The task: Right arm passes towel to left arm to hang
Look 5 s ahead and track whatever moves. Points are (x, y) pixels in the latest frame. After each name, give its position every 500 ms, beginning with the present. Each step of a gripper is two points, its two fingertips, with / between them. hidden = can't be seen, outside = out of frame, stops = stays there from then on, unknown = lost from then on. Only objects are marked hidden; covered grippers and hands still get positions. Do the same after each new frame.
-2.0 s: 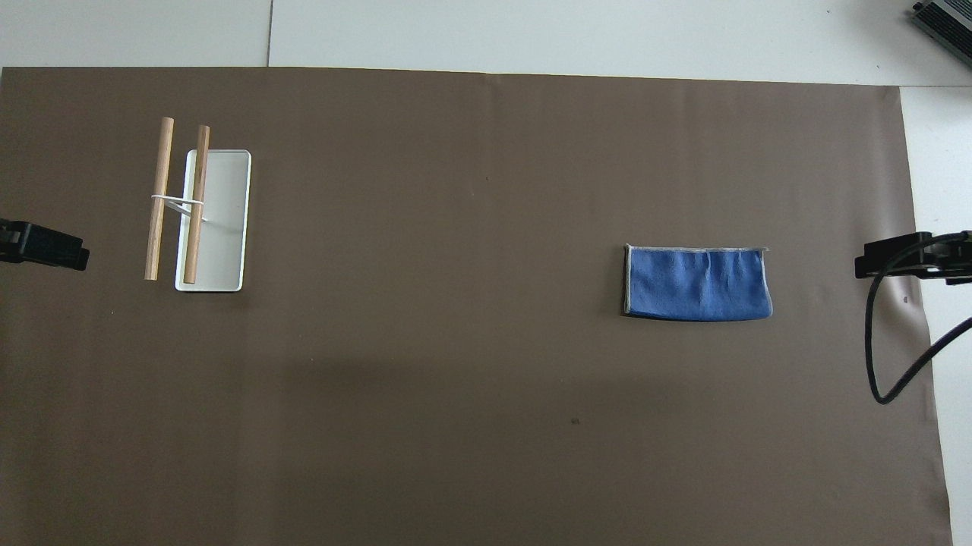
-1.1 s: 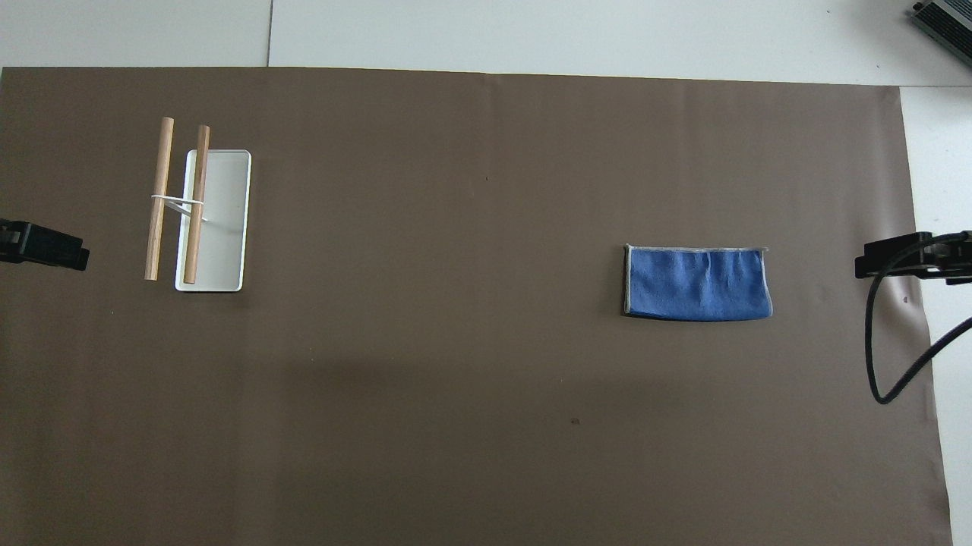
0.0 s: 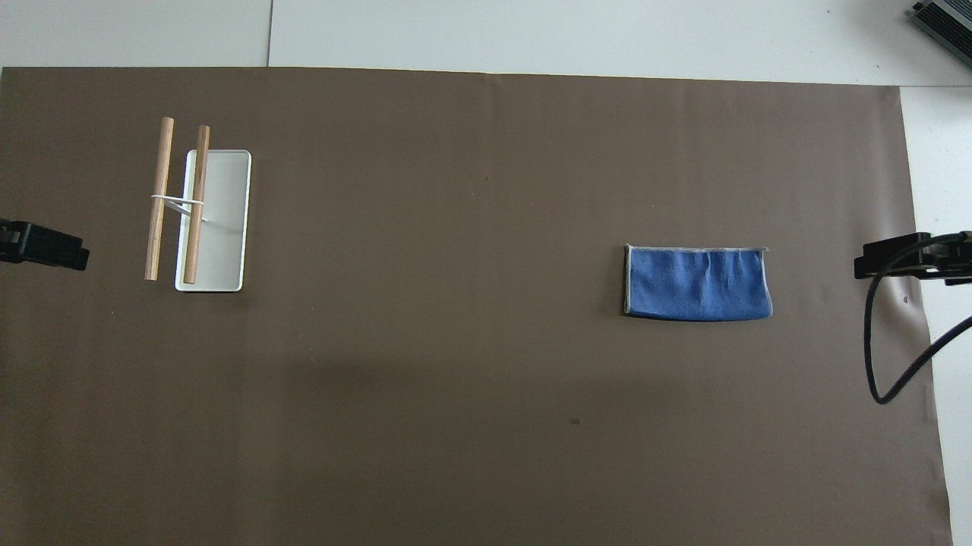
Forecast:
blue towel: (697, 284) (697, 284) (697, 284) (697, 284) (697, 284) (697, 284) (697, 284) (697, 284) (699, 279) (682, 270) (632, 249)
robot's right gripper: (947, 275)/(862, 269) (947, 276)/(862, 269) (948, 276)/(863, 269) (900, 250)/(821, 246) (781, 232)/(720, 232) (739, 263)/(686, 261) (732, 266)/(680, 265) (728, 273)/(678, 273) (710, 270)/(693, 271) (698, 263)/(696, 263) (649, 236)/(646, 236)

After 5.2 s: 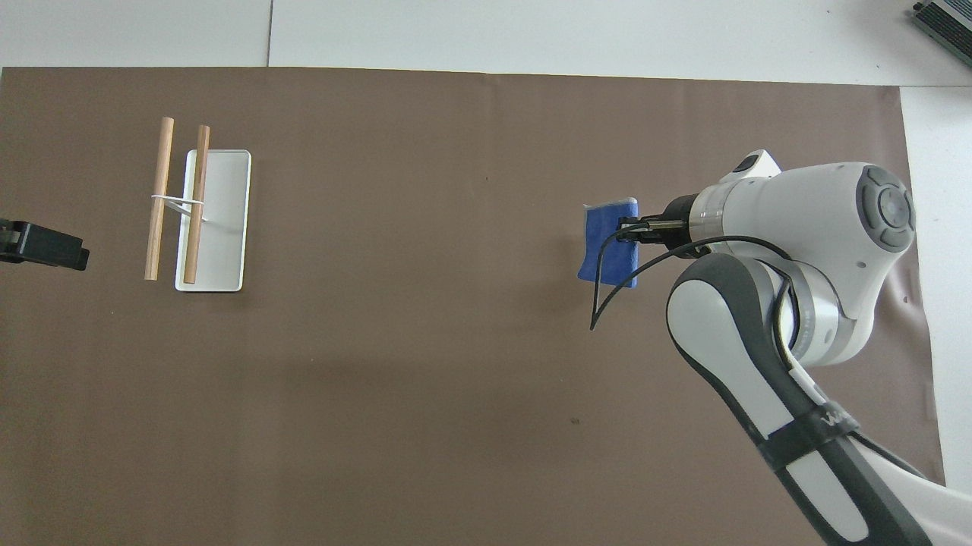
blue towel: (612, 241) (508, 231) (438, 227) (412, 230) (417, 235) (419, 235) (422, 235) (423, 232) (425, 228) (419, 226) (408, 232)
robot's left gripper: (77, 258)/outside (74, 267)/outside (190, 267)/(110, 278) (296, 239)/(246, 295) (356, 224)/(345, 298) (362, 209)/(374, 275) (369, 209)/(386, 270) (382, 221)/(395, 279) (395, 246)/(397, 255) (379, 237)/(379, 239) (353, 223)/(353, 225)
robot's right gripper: (621, 232)/(619, 232) (530, 210)/(528, 209) (436, 217)/(435, 216) (429, 216)/(428, 214) (430, 220)/(429, 218) (430, 220)/(429, 219) (430, 220)/(429, 219) (430, 220)/(430, 218) (428, 211)/(428, 210) stops

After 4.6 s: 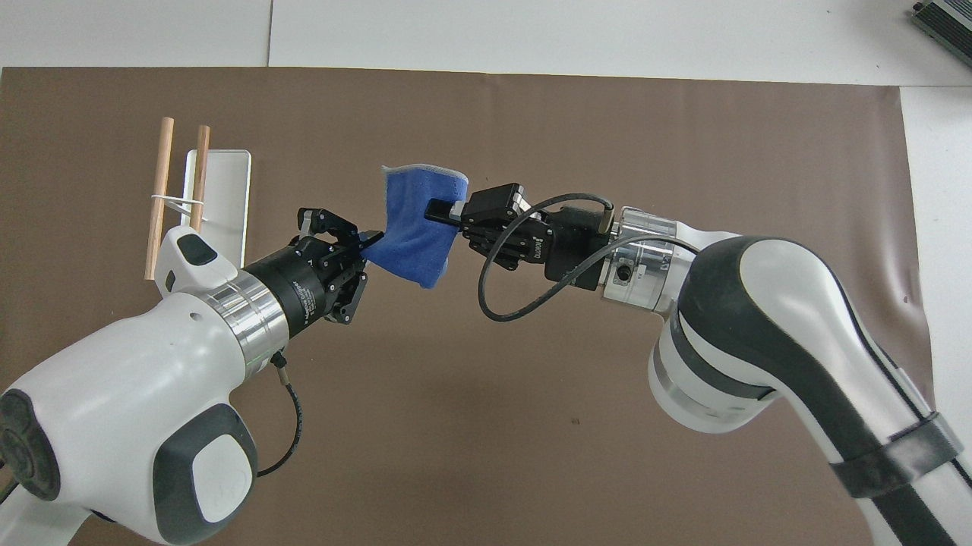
blue towel: (418, 226) (405, 233) (346, 224) (283, 209) (202, 179) (155, 177) (156, 189) (174, 192) (191, 191) stops
robot's left gripper: (375, 234)/(375, 236) (344, 219)/(345, 221) (279, 193)/(280, 195) (236, 170)/(237, 172) (128, 145)/(129, 146) (50, 152)/(52, 153) (52, 181)/(58, 185) (43, 196)/(77, 219) (16, 176)/(77, 226) (82, 147)/(110, 211) (209, 155)/(179, 200)
robot's right gripper: (428, 211)/(428, 209) (437, 210)/(434, 199) (509, 219)/(475, 191) (618, 213)/(566, 203) (687, 218)/(624, 222) (829, 217)/(751, 213) (956, 253)/(867, 239) (952, 267)/(864, 254) (944, 278)/(856, 273) (935, 280)/(848, 276) (936, 280)/(849, 276)

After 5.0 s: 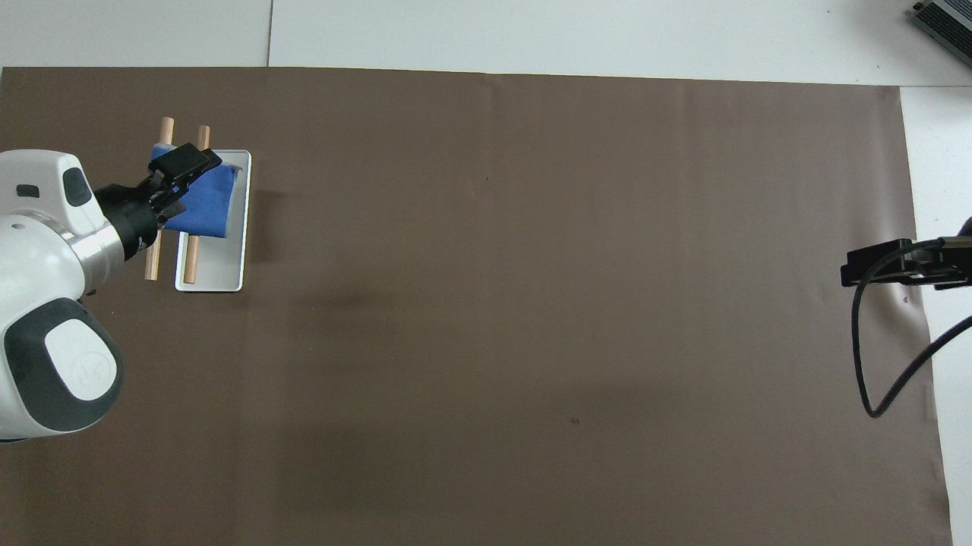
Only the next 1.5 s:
robot's left gripper: (210, 155)/(179, 200) (166, 191)/(92, 193) (75, 223)/outside (68, 239)/outside

